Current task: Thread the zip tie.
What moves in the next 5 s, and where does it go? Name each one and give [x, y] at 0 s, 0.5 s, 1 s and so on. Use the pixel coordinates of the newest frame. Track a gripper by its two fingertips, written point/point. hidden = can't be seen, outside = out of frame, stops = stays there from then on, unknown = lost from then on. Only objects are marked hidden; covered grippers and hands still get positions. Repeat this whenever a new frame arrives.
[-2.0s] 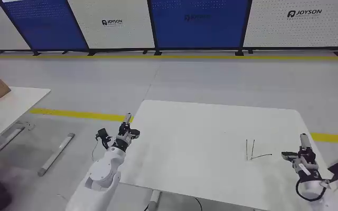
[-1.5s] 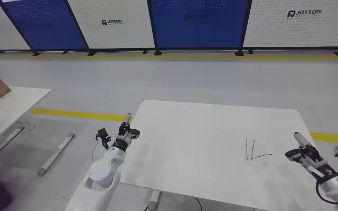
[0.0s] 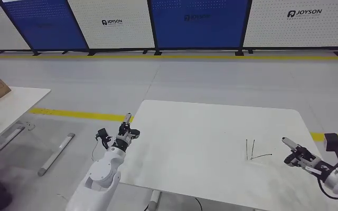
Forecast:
robot's right gripper: [283, 139]/[286, 157] [274, 143]/[283, 159] [270, 154]/[280, 162] [271, 157]/[275, 158] [264, 156]/[264, 161] [268, 153]/[267, 157] [291, 146]/[284, 157] [280, 140]/[283, 158] [275, 141]/[282, 159] [265, 142]/[278, 160] [265, 145]/[278, 159]

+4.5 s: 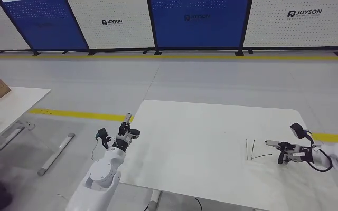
black zip tie: [261, 156] [261, 156] [261, 156] [261, 156] [261, 156] [261, 156] [264, 154] [268, 154] [258, 155] [237, 146] [230, 143]
robot's left gripper: [135, 131]/[129, 113] [135, 131]/[129, 113] [135, 131]/[129, 113] [135, 131]/[129, 113] [135, 131]/[129, 113] [135, 131]/[129, 113] [135, 131]/[129, 113] [135, 131]/[129, 113] [135, 131]/[129, 113] [146, 130]/[134, 109] [146, 131]/[135, 109]
robot's right gripper: [265, 142]/[278, 160] [265, 144]/[277, 159] [263, 145]/[277, 159] [263, 147]/[276, 160] [265, 151]/[271, 157] [269, 154]/[270, 155] [271, 154]/[271, 154] [275, 155]/[275, 155] [268, 159]/[268, 159] [242, 146]/[242, 146] [242, 146]/[241, 146]

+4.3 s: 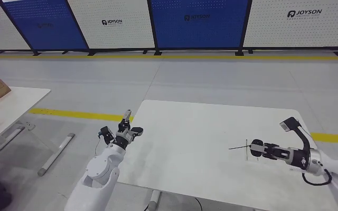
black zip tie: [240, 147] [232, 144] [225, 141] [218, 138] [212, 134] [203, 135] [196, 138] [194, 136] stops
robot's left gripper: [139, 129]/[129, 110] [146, 131]/[135, 109] [155, 133]/[145, 111] [161, 133]/[154, 112] [180, 141]/[179, 120] [183, 144]/[183, 123] [194, 151]/[193, 129] [194, 151]/[193, 129] [195, 145]/[189, 124] [194, 141]/[188, 119] [194, 137]/[189, 119]
robot's right gripper: [248, 147]/[248, 147] [242, 146]/[241, 146] [236, 141]/[236, 141] [230, 139]/[230, 139] [215, 133]/[215, 133] [214, 133]/[214, 133] [204, 139]/[204, 139] [201, 135]/[201, 135] stops

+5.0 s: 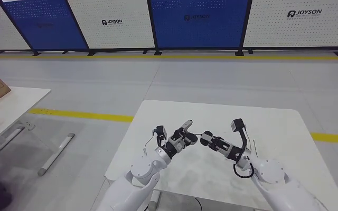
black zip tie: [192, 135] [192, 135] [192, 135] [192, 135] [191, 134] [190, 134] [185, 134] [180, 133] [176, 131] [173, 128] [172, 127]
robot's left gripper: [194, 137]/[189, 119] [193, 132]/[193, 132] [193, 133]/[193, 132] [194, 136]/[193, 130] [194, 133]/[194, 133] [194, 134]/[194, 134] [186, 134]/[186, 133] [187, 135]/[187, 135] [175, 128]/[175, 128] [178, 128]/[178, 128] [176, 126]/[175, 126]
robot's right gripper: [200, 135]/[200, 135] [200, 135]/[200, 135] [200, 135]/[200, 135] [200, 135]/[200, 135] [200, 135]/[200, 135] [200, 134]/[200, 137] [215, 129]/[211, 139] stops

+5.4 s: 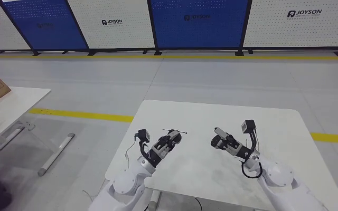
black zip tie: [175, 131] [173, 128] [169, 126] [174, 130] [177, 135] [177, 129] [183, 133] [190, 138] stops
robot's left gripper: [178, 130]/[178, 130] [176, 128]/[176, 127] [172, 125]/[172, 125] [177, 130]/[177, 130] [181, 134]/[181, 134] [181, 128]/[181, 128] [186, 132]/[186, 132] [193, 138]/[193, 138] stops
robot's right gripper: [215, 129]/[211, 139] [215, 129]/[211, 139] [215, 129]/[211, 139] [215, 129]/[211, 139] [215, 129]/[211, 139] [215, 129]/[211, 139] [215, 129]/[212, 139] [215, 129]/[211, 139] [221, 129]/[223, 138] [232, 130]/[240, 142] [241, 128]/[262, 139]

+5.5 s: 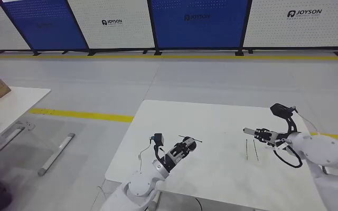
robot's right gripper: [243, 131]/[268, 139] [242, 130]/[264, 138] [240, 130]/[265, 140] [240, 142]/[268, 144] [240, 144]/[268, 146] [246, 146]/[263, 148] [248, 148]/[263, 151] [248, 148]/[261, 151] [247, 149]/[260, 151] [249, 150]/[258, 152] [253, 152]/[254, 152]

